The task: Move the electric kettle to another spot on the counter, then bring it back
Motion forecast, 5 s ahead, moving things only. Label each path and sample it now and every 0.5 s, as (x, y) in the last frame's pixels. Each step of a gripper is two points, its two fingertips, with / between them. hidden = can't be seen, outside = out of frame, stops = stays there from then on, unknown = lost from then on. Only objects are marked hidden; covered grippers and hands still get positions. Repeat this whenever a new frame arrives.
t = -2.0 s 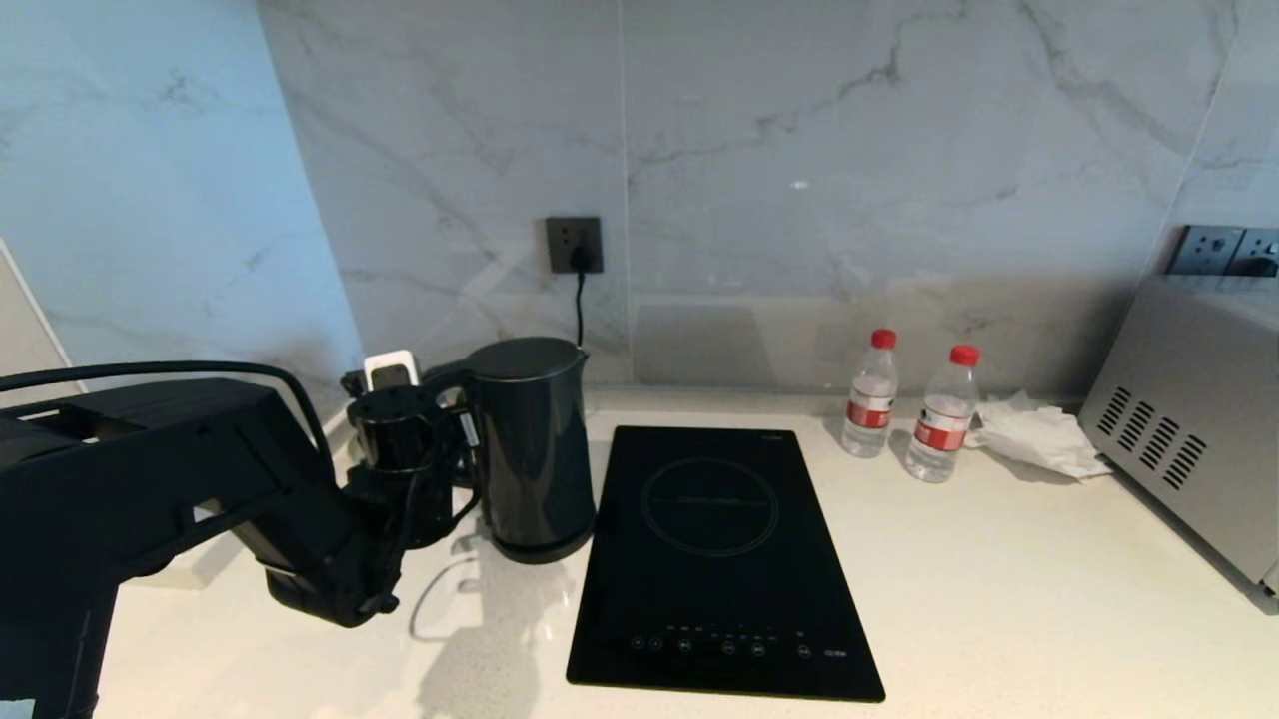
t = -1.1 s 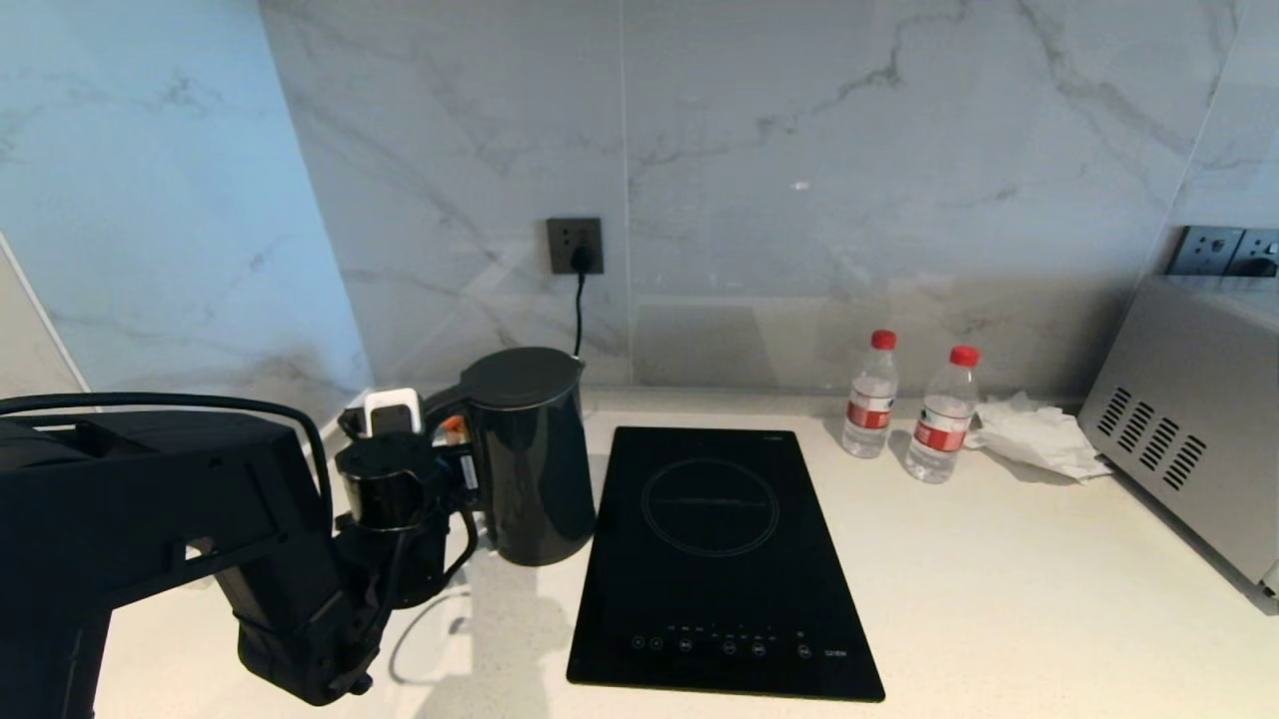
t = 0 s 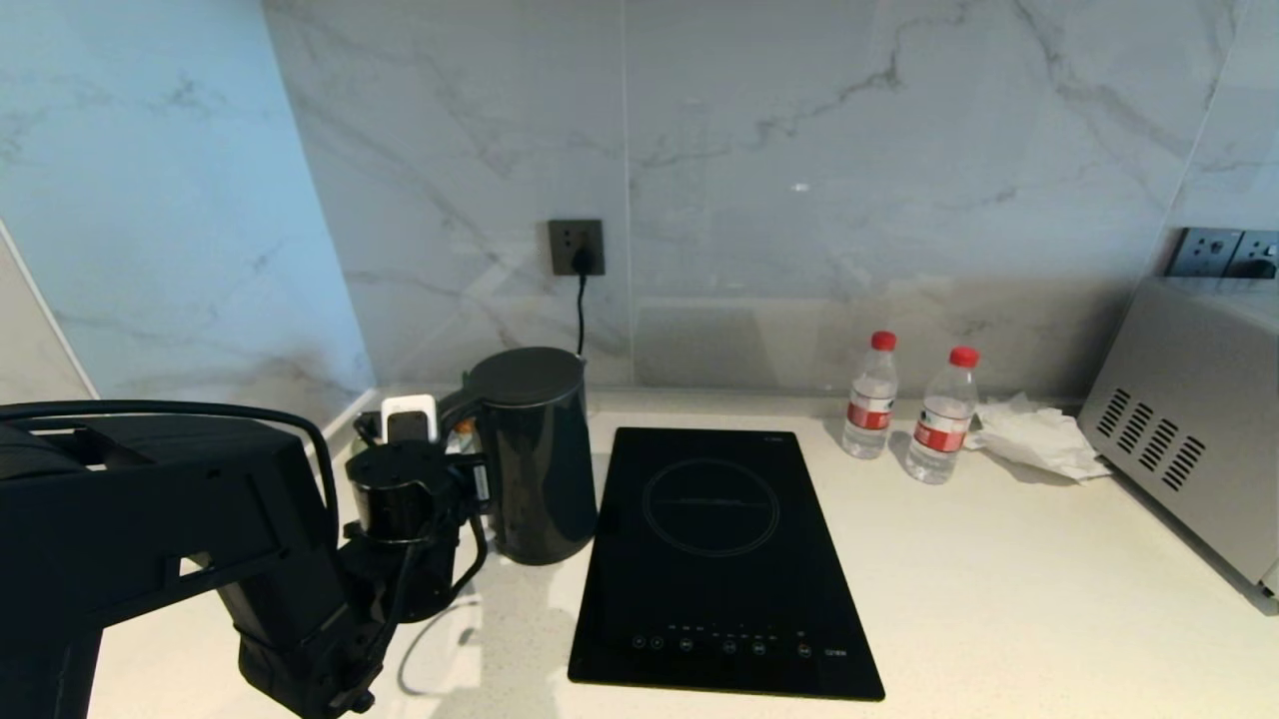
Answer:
robot's left gripper: (440, 442)/(465, 439) (416, 445)/(483, 435) (391, 487)/(476, 476) (368, 529)/(464, 516) (360, 576)/(458, 561) (381, 562)/(471, 542) (384, 555)/(474, 534) (395, 550)/(484, 528) stops

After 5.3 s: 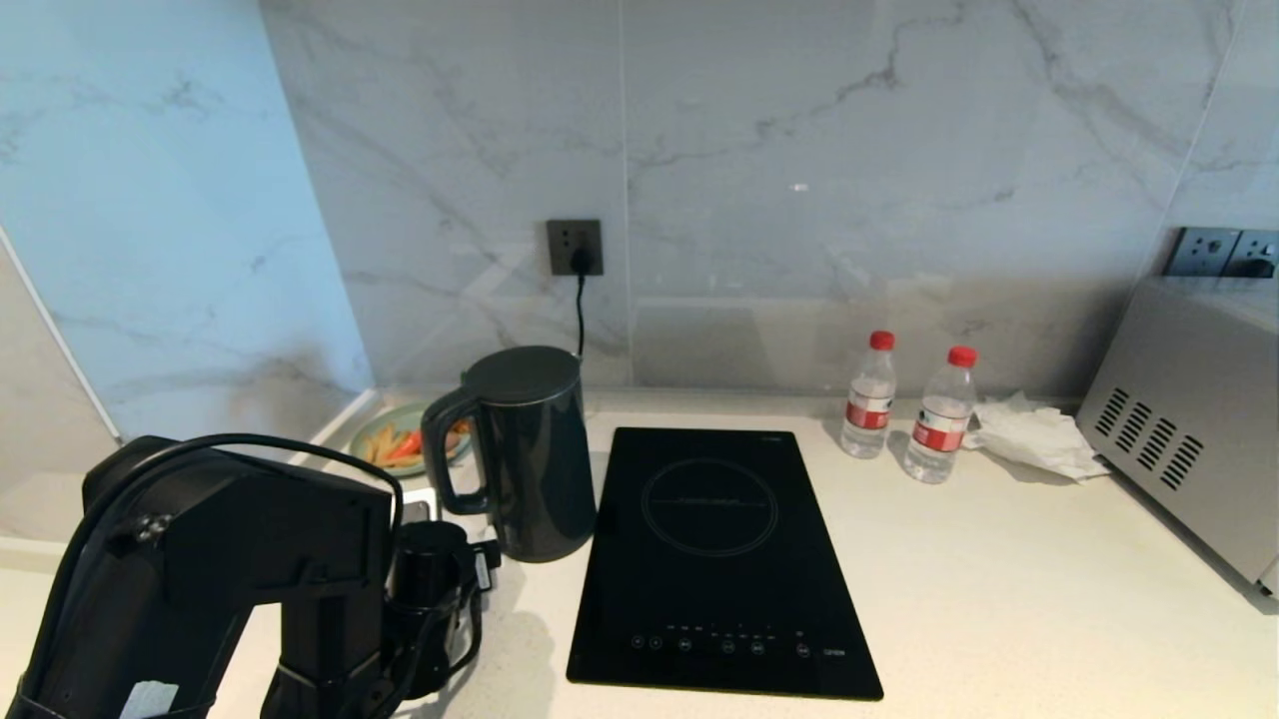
robot's left gripper: (402, 549)/(490, 528) (404, 551)/(492, 531) (389, 542)/(477, 518) (372, 545)/(461, 521) (359, 554)/(449, 531) (381, 568)/(470, 551) (392, 567)/(481, 551) (388, 560)/(476, 541) (388, 558)/(476, 539) (384, 565)/(473, 546) (359, 611)/(455, 593)

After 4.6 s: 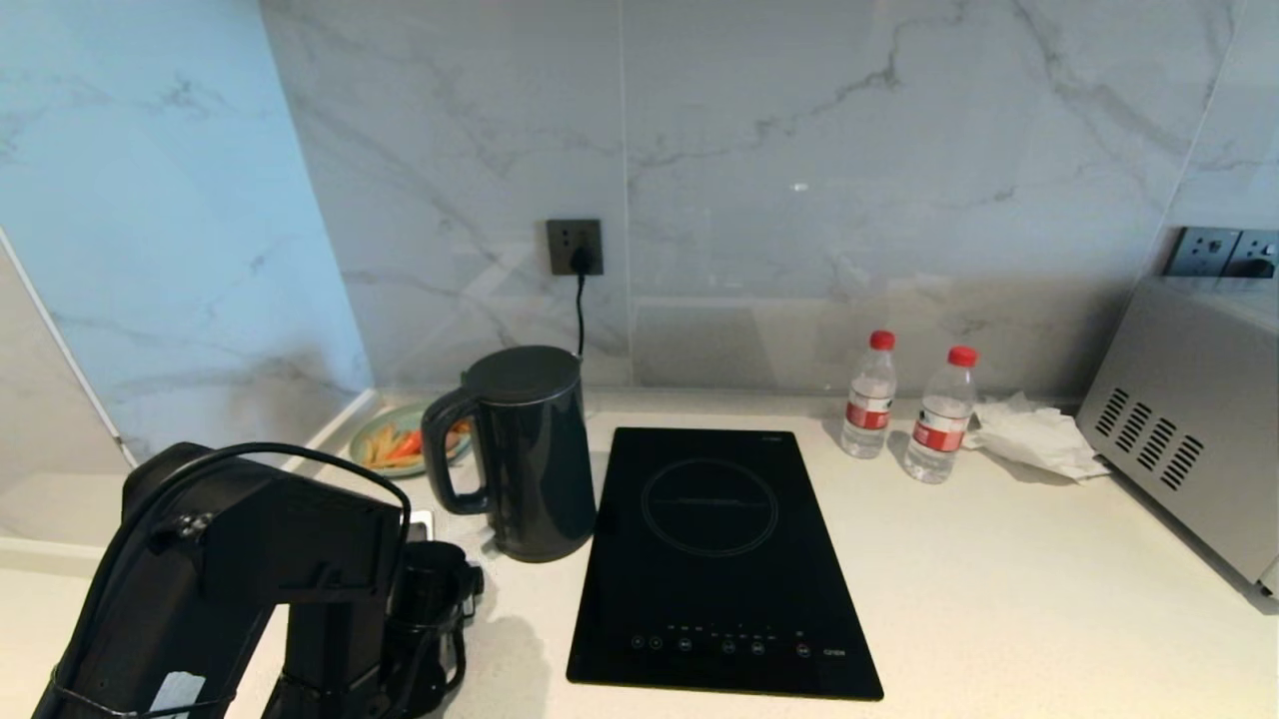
robot's left gripper: (378, 574)/(469, 555) (356, 613)/(454, 595) (366, 606)/(470, 594) (387, 564)/(496, 554) (419, 507)/(526, 494) (395, 481)/(499, 460) (388, 476)/(489, 452) (377, 465)/(478, 442) (379, 461)/(478, 440) (367, 461)/(467, 439) (361, 454)/(460, 431)

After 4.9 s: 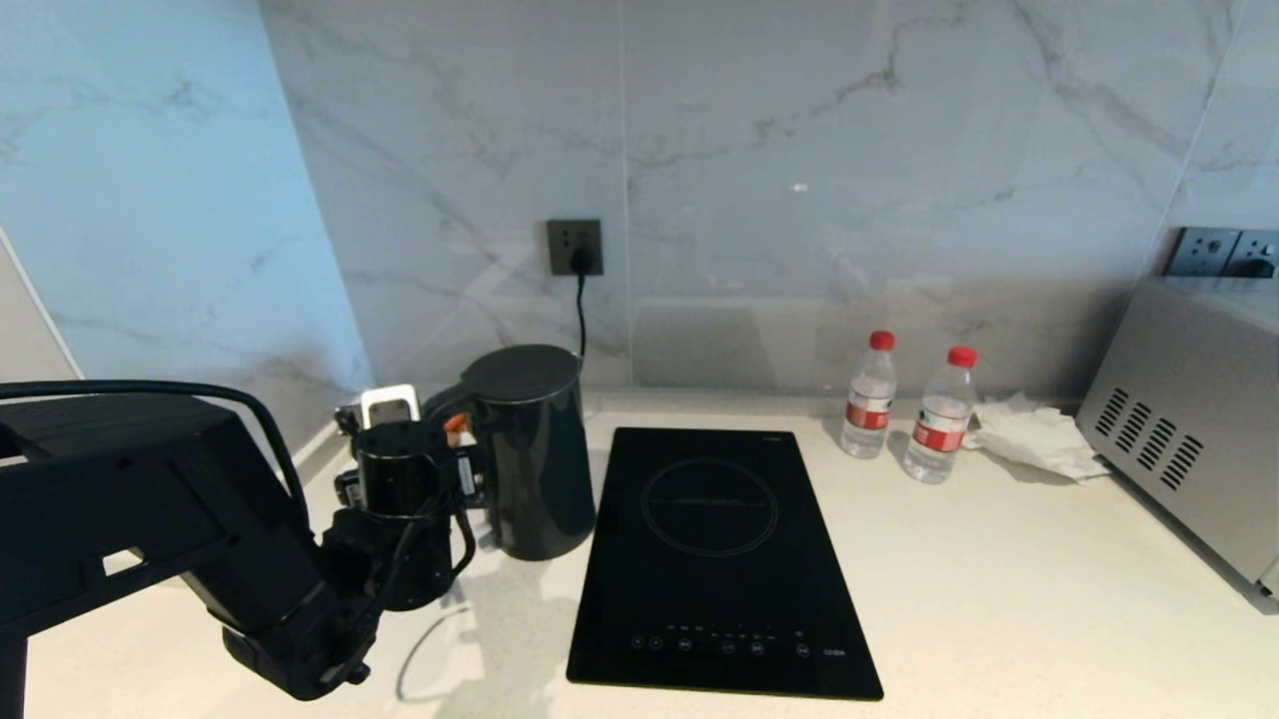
robot's left gripper: (362, 456)/(462, 432) (356, 445)/(455, 422) (357, 440)/(457, 416) (353, 447)/(451, 423) (347, 444)/(445, 421) (345, 444)/(439, 420) (379, 437)/(410, 429) (390, 430)/(411, 425) (402, 418)/(423, 413) (404, 407)/(426, 401) (402, 399)/(424, 394)

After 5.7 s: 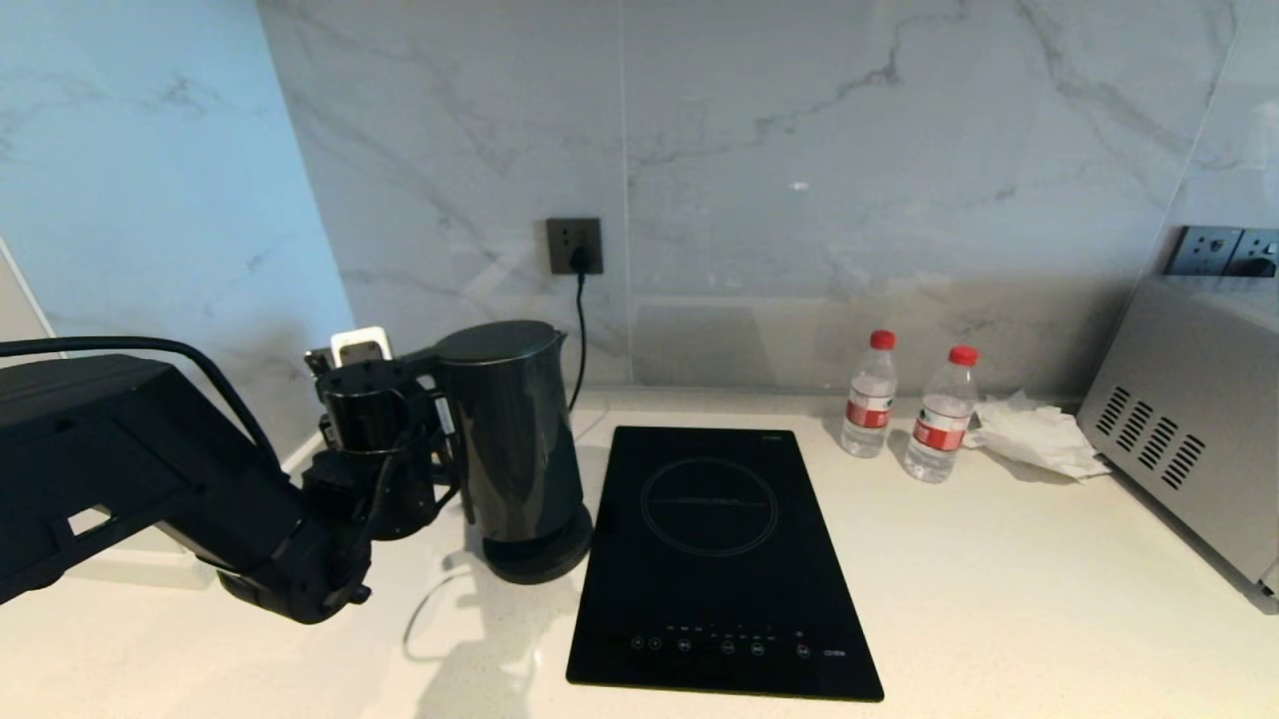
black electric kettle: (492, 431) (453, 428) (415, 434) (377, 438) (356, 452) (344, 468) (327, 475) (315, 479) stops
robot's left gripper: (379, 387)/(401, 381) (340, 386)/(362, 379) (299, 397)/(322, 390) (259, 405)/(283, 398) (237, 419)/(260, 411) (221, 431)/(245, 423) (204, 446)/(228, 437) (190, 449)/(215, 440) (198, 468)/(222, 459) (198, 467)/(222, 459) (175, 478)/(244, 456)

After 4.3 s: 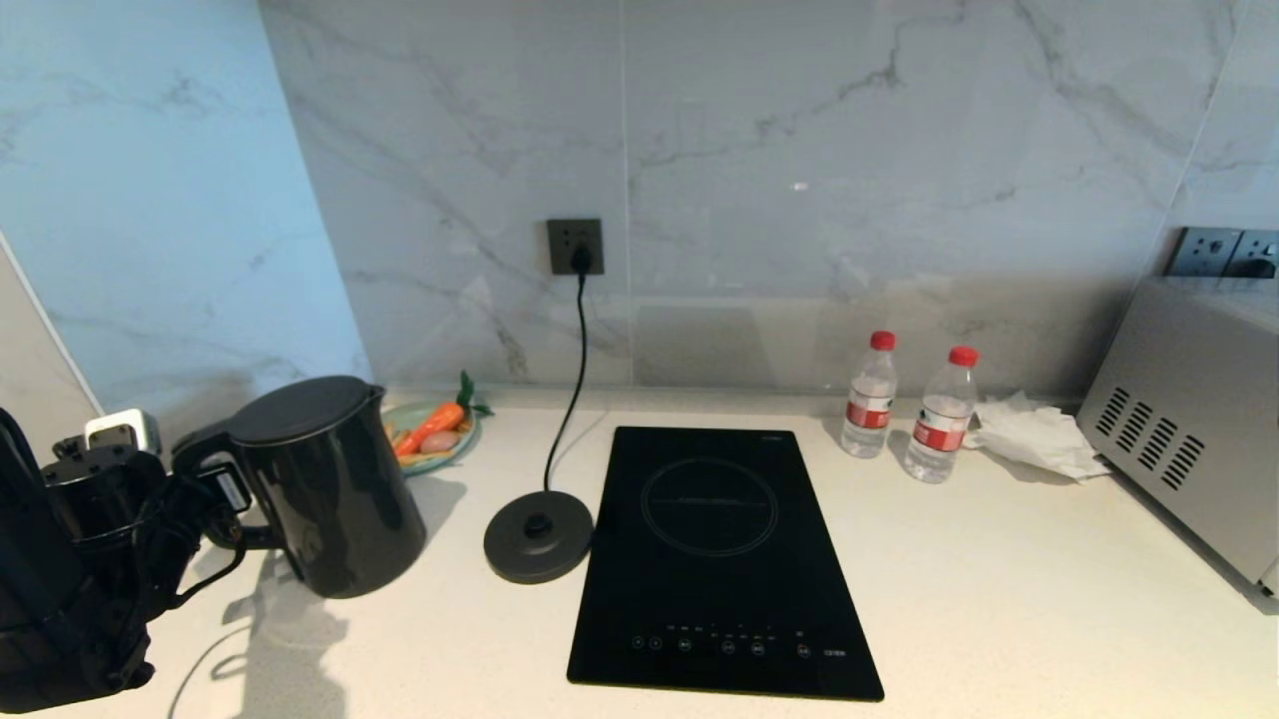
robot's left gripper: (198, 467)/(222, 458) (187, 474)/(234, 459) (171, 494)/(254, 467) (133, 523)/(232, 489) (119, 533)/(225, 496) (108, 529)/(219, 493) (108, 536)/(219, 497) (125, 504)/(231, 468) (197, 463)/(260, 447) (329, 418)/(332, 417) (259, 466)/(263, 466)

